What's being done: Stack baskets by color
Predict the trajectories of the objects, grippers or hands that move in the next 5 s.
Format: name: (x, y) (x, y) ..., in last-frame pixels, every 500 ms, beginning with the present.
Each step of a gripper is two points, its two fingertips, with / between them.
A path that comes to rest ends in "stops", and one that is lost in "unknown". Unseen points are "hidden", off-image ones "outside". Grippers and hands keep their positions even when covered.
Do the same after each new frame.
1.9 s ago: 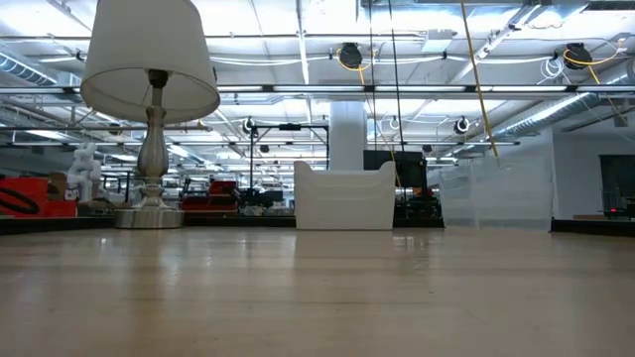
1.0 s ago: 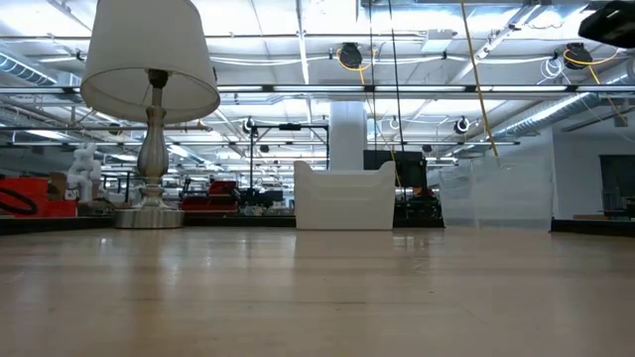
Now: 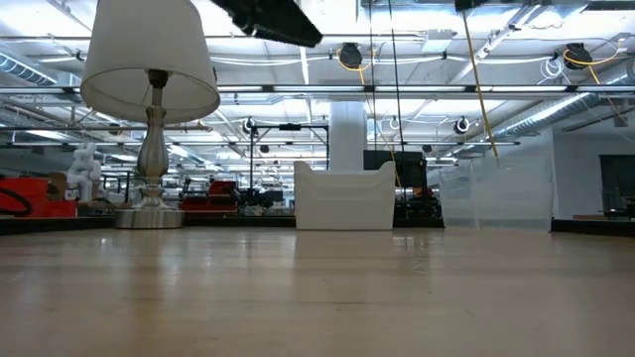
robot's left gripper: (316, 42)/(321, 39) (250, 20)/(250, 12) (222, 66)/(224, 57) (220, 77)/(220, 74) (205, 93)/(205, 93) (169, 77)/(168, 76) (153, 68)/(153, 68) (138, 60)/(137, 59) (141, 83)/(140, 82) (143, 87)/(143, 87) (143, 91)/(143, 91)
robot's right gripper: outside (460, 26)/(460, 26) (472, 56)/(472, 56) (489, 72)/(489, 72) (492, 77)/(492, 77) (493, 80)/(493, 80) (493, 75)/(493, 75) (496, 73)/(496, 73) (501, 72)/(501, 72) (511, 74)/(511, 74) (514, 77)/(514, 77)

